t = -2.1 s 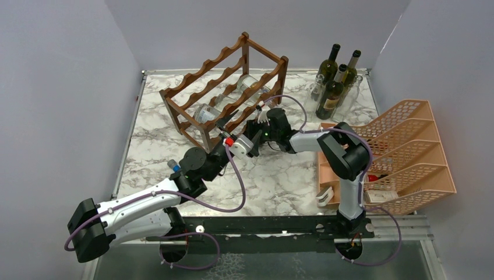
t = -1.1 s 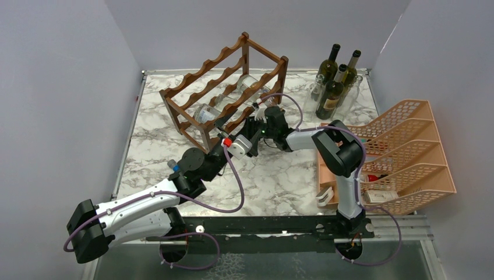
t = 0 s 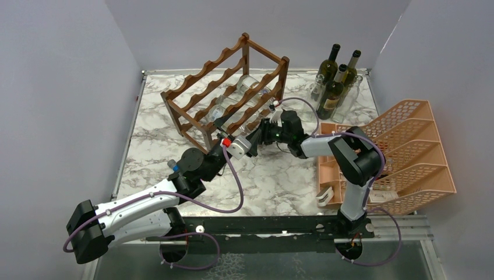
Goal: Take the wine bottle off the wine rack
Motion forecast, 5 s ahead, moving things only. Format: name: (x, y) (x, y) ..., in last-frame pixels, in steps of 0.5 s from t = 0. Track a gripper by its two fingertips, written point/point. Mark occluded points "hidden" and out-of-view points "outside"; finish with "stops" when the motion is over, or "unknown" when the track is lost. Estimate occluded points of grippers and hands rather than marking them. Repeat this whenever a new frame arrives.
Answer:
clear empty glass bottle: (315, 93) (315, 93) (314, 93) (316, 93) (316, 89) (314, 86) (305, 94) hidden hidden hidden hidden
robot's right gripper: (246, 139)/(250, 138) (244, 140)/(247, 139) (237, 140)/(244, 138) (258, 128)/(269, 128) (258, 119)/(268, 120) (256, 121)/(265, 121) (258, 125)/(271, 124) (282, 100)/(300, 99) (294, 92)/(309, 91) (297, 96)/(314, 94) (299, 101)/(310, 99)

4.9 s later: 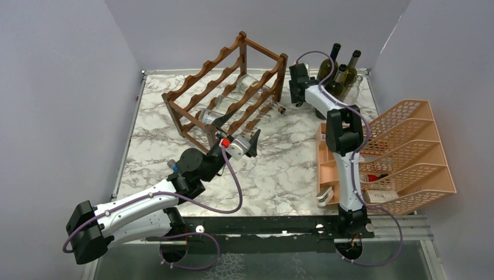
clear empty glass bottle: hidden (310, 122) (303, 132) (298, 139) (297, 139) (297, 139) (298, 128) (299, 104) (304, 102) stops
robot's right gripper: (298, 100)/(311, 99) (298, 127)/(310, 126) (293, 148)/(314, 147) (281, 108)/(296, 106) (287, 109)/(299, 108) (289, 116)/(301, 115) (291, 115)/(297, 115) (302, 79)/(308, 79) (307, 81)/(314, 81) (312, 82)/(322, 82) (312, 85)/(335, 86)

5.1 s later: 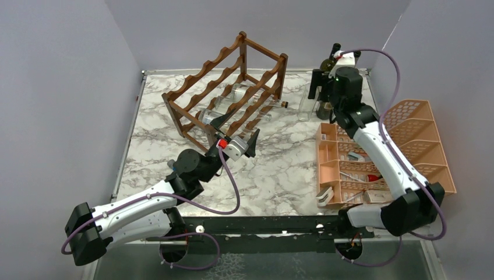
clear empty glass bottle: (238, 111) (238, 111) (238, 111) (238, 111) (242, 108) (242, 108) (245, 109) (262, 116) (278, 123) (292, 129) (292, 152)
robot's left gripper: (237, 108)/(259, 129) (236, 108)/(259, 128) (236, 108)/(258, 128) (234, 108)/(257, 128) (234, 108)/(257, 128) (234, 108)/(257, 128) (235, 108)/(258, 128) (235, 108)/(258, 128) (237, 109)/(259, 129) (261, 124)/(275, 149) (284, 148)/(287, 173)
robot's right gripper: (312, 85)/(336, 85) (265, 138)/(280, 124) (261, 131)/(275, 118) (254, 125)/(265, 113) (256, 129)/(261, 123) (254, 126)/(259, 121) (259, 124)/(263, 121) (274, 131)/(278, 129) (290, 132)/(295, 131) (304, 140)/(310, 138) (301, 160)/(306, 158)

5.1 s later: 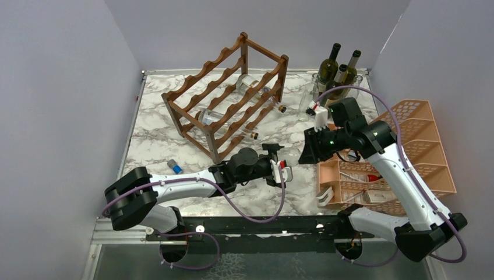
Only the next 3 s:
clear empty glass bottle: (292, 157) (286, 159) (286, 155) (290, 146) (301, 125) stops
robot's left gripper: (285, 147)/(289, 171) (283, 148)/(288, 165) (279, 148)/(287, 163) (278, 138)/(291, 161) (272, 130)/(287, 154) (265, 125)/(282, 150) (255, 118)/(275, 142)
robot's right gripper: (300, 161)/(305, 159) (293, 157)/(304, 152) (287, 144)/(297, 141) (298, 127)/(304, 126) (302, 106)/(309, 106) (300, 107)/(312, 106) (298, 97)/(322, 93)

